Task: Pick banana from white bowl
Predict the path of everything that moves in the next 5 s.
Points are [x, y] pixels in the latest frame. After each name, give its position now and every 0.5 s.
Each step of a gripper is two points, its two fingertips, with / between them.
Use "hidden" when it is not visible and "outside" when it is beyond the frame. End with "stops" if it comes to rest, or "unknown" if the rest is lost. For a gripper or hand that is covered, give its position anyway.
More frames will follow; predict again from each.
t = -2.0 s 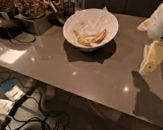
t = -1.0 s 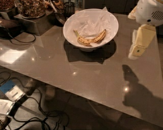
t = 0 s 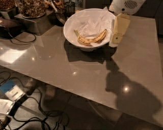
robot gripper: [113, 46]/[110, 10] [102, 40]/[100, 8] [91, 33]/[91, 5] [84, 30]/[85, 5] [84, 31]/[87, 9] [84, 33]/[90, 12] [84, 34]/[90, 14] [83, 35]/[89, 15] [83, 36]/[88, 16] [83, 38]/[88, 18] [85, 41]/[89, 21]

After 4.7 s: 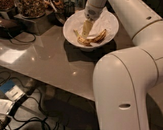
spotted yellow banana: [90, 40] [90, 40] [90, 40] [90, 40] [90, 40] [90, 40] [90, 40] [90, 40] [91, 39] [92, 37] [92, 35]
robot gripper: [84, 39]/[88, 19] [85, 42]/[89, 23] [86, 44]/[89, 25] [86, 45]/[89, 27] [86, 46]/[88, 28] [86, 46]/[88, 31] [86, 46]/[88, 35] [85, 46]/[87, 39] [86, 45]/[87, 38] [87, 42]/[89, 36] [88, 40]/[90, 34]

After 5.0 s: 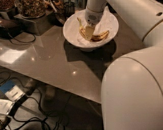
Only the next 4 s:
spotted yellow banana: [92, 35] [94, 33] [95, 31] [97, 29] [99, 27] [102, 28] [107, 32] [106, 35] [102, 43]
robot gripper: [88, 40]/[90, 34] [89, 39]/[91, 32] [91, 38]/[93, 31] [92, 36]/[94, 29] [94, 35]/[96, 27] [97, 36]/[100, 28] [102, 42]/[105, 33] [101, 46]/[105, 37] [98, 56]/[102, 45]

